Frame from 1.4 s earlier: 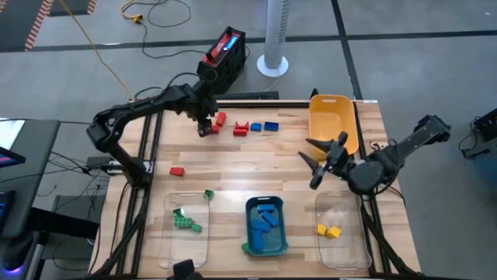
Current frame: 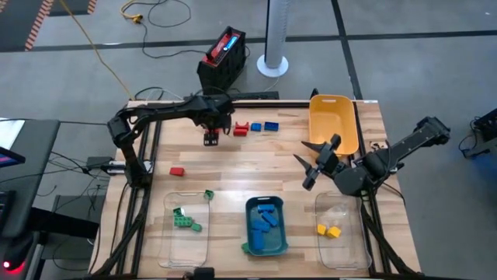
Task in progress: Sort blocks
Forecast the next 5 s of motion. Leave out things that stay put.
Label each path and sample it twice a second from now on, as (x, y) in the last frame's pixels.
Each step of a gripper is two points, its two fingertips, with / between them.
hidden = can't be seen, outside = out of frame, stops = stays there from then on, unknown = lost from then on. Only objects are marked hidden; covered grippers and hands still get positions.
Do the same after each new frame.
red rectangular block: (212, 130) (212, 130) (211, 133) (210, 135) (209, 137) hidden hidden hidden (273, 154) (284, 156) (285, 160)
robot's left gripper: (214, 121)/(213, 134) (220, 123)/(220, 136) (214, 125)/(214, 138) (215, 133)/(213, 146) (211, 133)/(205, 144) (209, 137)/(207, 142) (216, 133)/(215, 139) (254, 140)/(254, 146) (278, 146)/(278, 153) (289, 155)/(287, 163) (290, 159)/(288, 168)
robot's right gripper: (294, 154)/(302, 143) (293, 153)/(300, 142) (293, 154)/(301, 143) (293, 154)/(301, 143) (293, 154)/(301, 143) (294, 155)/(301, 144) (297, 156)/(305, 145) (295, 153)/(303, 143) (300, 153)/(308, 142) (298, 162)/(306, 151) (287, 165)/(293, 154)

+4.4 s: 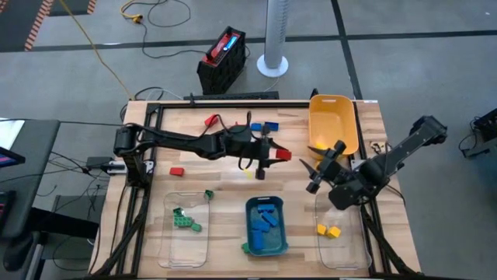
red rectangular block: (283, 155) (285, 159) (284, 162) (283, 164) (283, 161) (287, 156) hidden (325, 132) (324, 133) stops
robot's left gripper: (288, 152)/(287, 160) (290, 157)/(288, 166) (290, 161)/(287, 170) (289, 161)/(286, 170) (285, 155)/(282, 167) (258, 148)/(258, 163) (250, 156)/(249, 168) (249, 150)/(250, 162) (247, 152)/(247, 164) (246, 153)/(246, 165) (242, 146)/(243, 158)
robot's right gripper: (300, 160)/(308, 148) (288, 168)/(294, 156) (282, 170)/(287, 158) (281, 170)/(285, 159) (282, 165)/(284, 160) (289, 159)/(292, 153) (318, 130)/(322, 128) (325, 135)/(329, 133) (321, 138)/(329, 133) (317, 127)/(327, 121) (294, 126)/(302, 118)

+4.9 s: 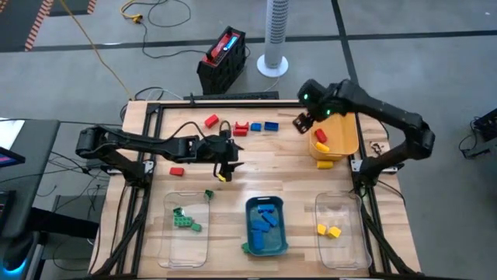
blue rectangular block: (271, 126) (271, 126) (271, 126) (271, 126) (271, 126) (271, 126) (271, 126) (271, 127) (270, 131) hidden (261, 219)
robot's left gripper: (244, 149)/(245, 161) (228, 139)/(230, 151) (211, 136)/(213, 148) stops
robot's right gripper: (300, 122)/(310, 115) (273, 147)/(280, 137) (275, 164)/(279, 152) (306, 178)/(306, 166) (286, 165)/(288, 155) (267, 130)/(271, 121) (266, 130)/(271, 120) (269, 133)/(273, 124) (271, 138)/(273, 132) (274, 153)/(275, 148) (265, 213)/(265, 208)

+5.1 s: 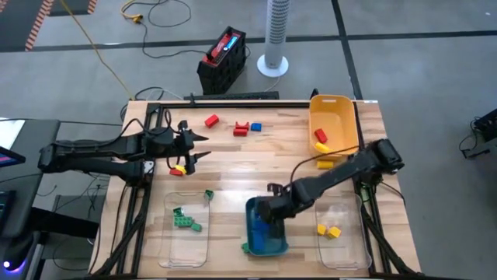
robot's left gripper: (209, 139)/(211, 151) (213, 150)/(214, 163) (225, 194)/(224, 207) (232, 227)/(233, 240) (241, 241)/(243, 258) (243, 240)/(246, 256) (245, 237)/(248, 254) (246, 238)/(247, 246) (234, 229)/(234, 238) (182, 212)/(184, 221) (176, 215)/(179, 224)
robot's right gripper: (264, 218)/(264, 213) (264, 221)/(266, 208) (276, 171)/(282, 159) (290, 145)/(301, 135) (291, 150)/(301, 140) stops

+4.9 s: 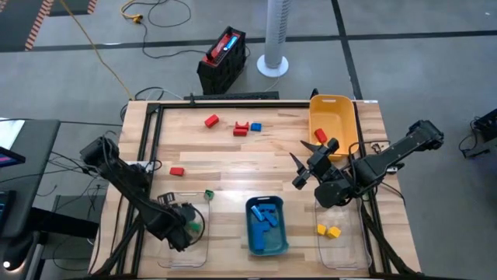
robot's left gripper: (176, 215)/(178, 224) (181, 204)/(183, 217) (200, 166)/(203, 178) (205, 172)/(196, 180) (203, 176)/(196, 178) (215, 172)/(217, 179) (211, 178)/(220, 187) (209, 184)/(220, 191) (208, 192)/(220, 199) (208, 192)/(217, 201) (209, 188)/(215, 199)
robot's right gripper: (290, 153)/(300, 142) (290, 153)/(300, 142) (289, 155)/(299, 144) (290, 156)/(300, 145) (290, 155)/(300, 144) (290, 151)/(300, 141) (290, 149)/(300, 138) (301, 132)/(312, 123) (305, 130)/(316, 120) stops

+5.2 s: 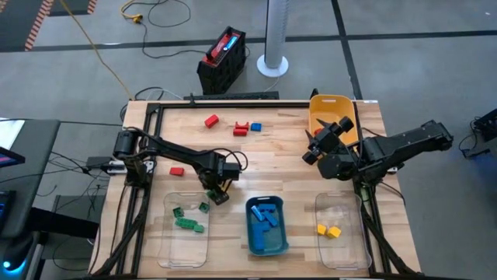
small green block: (211, 194) (210, 192) hidden hidden hidden hidden (203, 219) stops
robot's left gripper: (208, 188)/(214, 198) (210, 189)/(213, 193) (221, 182)/(223, 186) (195, 209)/(196, 214) (182, 219)/(183, 225) (180, 213)/(182, 224) (187, 176)/(190, 185) (177, 164)/(180, 172) (180, 162)/(181, 175) (186, 164)/(180, 176) (182, 167)/(172, 177)

